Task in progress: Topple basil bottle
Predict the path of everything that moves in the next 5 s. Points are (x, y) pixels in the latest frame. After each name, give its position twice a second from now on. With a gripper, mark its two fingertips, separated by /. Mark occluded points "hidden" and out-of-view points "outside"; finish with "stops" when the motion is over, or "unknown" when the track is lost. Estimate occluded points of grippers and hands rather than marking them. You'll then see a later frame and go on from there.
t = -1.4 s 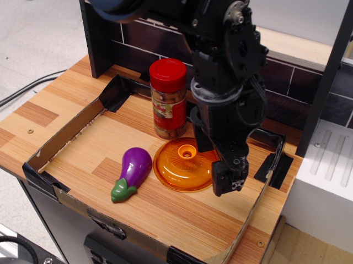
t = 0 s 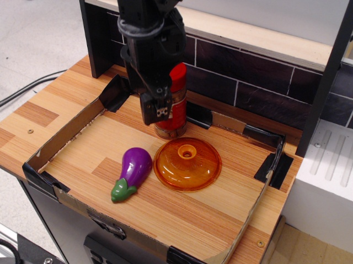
basil bottle with red cap: (169, 99) (169, 99) (167, 99) (163, 99) (159, 100) (151, 101) (131, 103) (119, 104) (106, 111) (115, 111) (119, 113)
black robot gripper: (156, 121)/(136, 91) (156, 105)/(134, 76) (155, 96)/(134, 68) (155, 96)/(137, 69) (155, 96)/(140, 70) (152, 97)/(139, 72) (140, 101)/(120, 75) (135, 103)/(112, 76) (137, 113)/(116, 86) (147, 117)/(129, 90) (151, 120)/(134, 92)

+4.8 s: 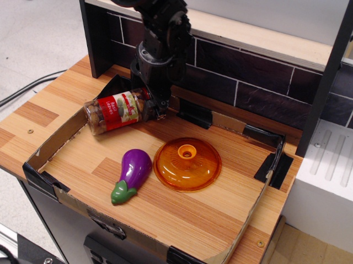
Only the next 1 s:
black robot gripper: (153, 119)/(137, 92) (148, 117)/(130, 88) (148, 95)/(127, 68)

